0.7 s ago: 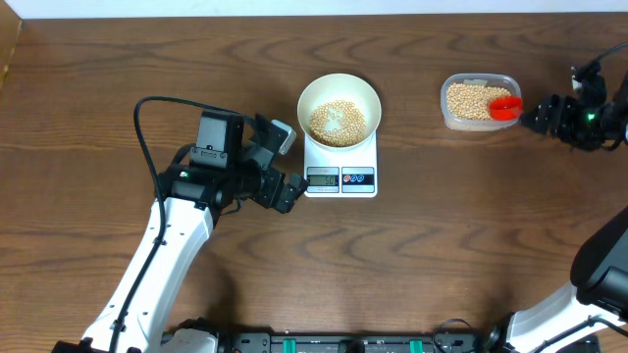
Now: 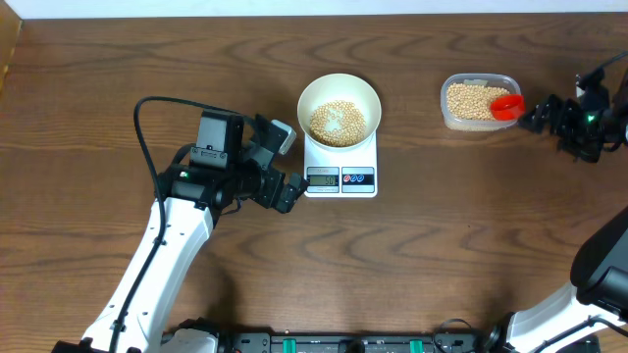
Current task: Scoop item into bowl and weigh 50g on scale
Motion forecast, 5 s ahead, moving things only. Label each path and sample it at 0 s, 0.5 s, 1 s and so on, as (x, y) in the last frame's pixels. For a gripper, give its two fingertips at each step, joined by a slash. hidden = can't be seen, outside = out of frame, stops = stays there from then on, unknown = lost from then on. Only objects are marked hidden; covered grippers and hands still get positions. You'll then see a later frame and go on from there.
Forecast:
robot's right gripper: (521, 121)/(558, 144) (522, 103)/(550, 137) (528, 87)/(559, 112) (553, 87)/(605, 99) (555, 109)/(613, 122) (535, 115)/(608, 113) (504, 171)/(570, 172) (487, 188)/(545, 193) (479, 195)/(536, 197) stops

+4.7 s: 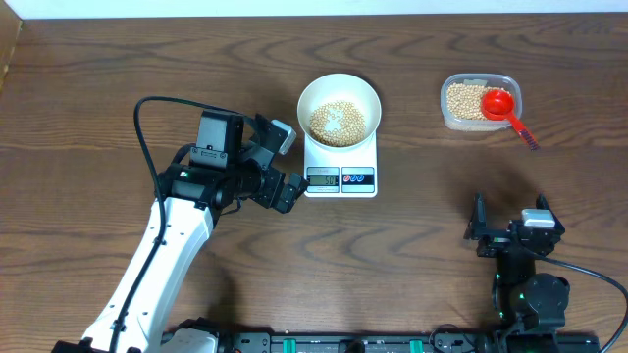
robot's left gripper: (266, 163)/(305, 185) (266, 163)/(305, 185) (254, 152)/(298, 180) (190, 166)/(247, 185) (163, 192)/(223, 198) (156, 196)/(213, 194) (161, 201)/(216, 199) stops

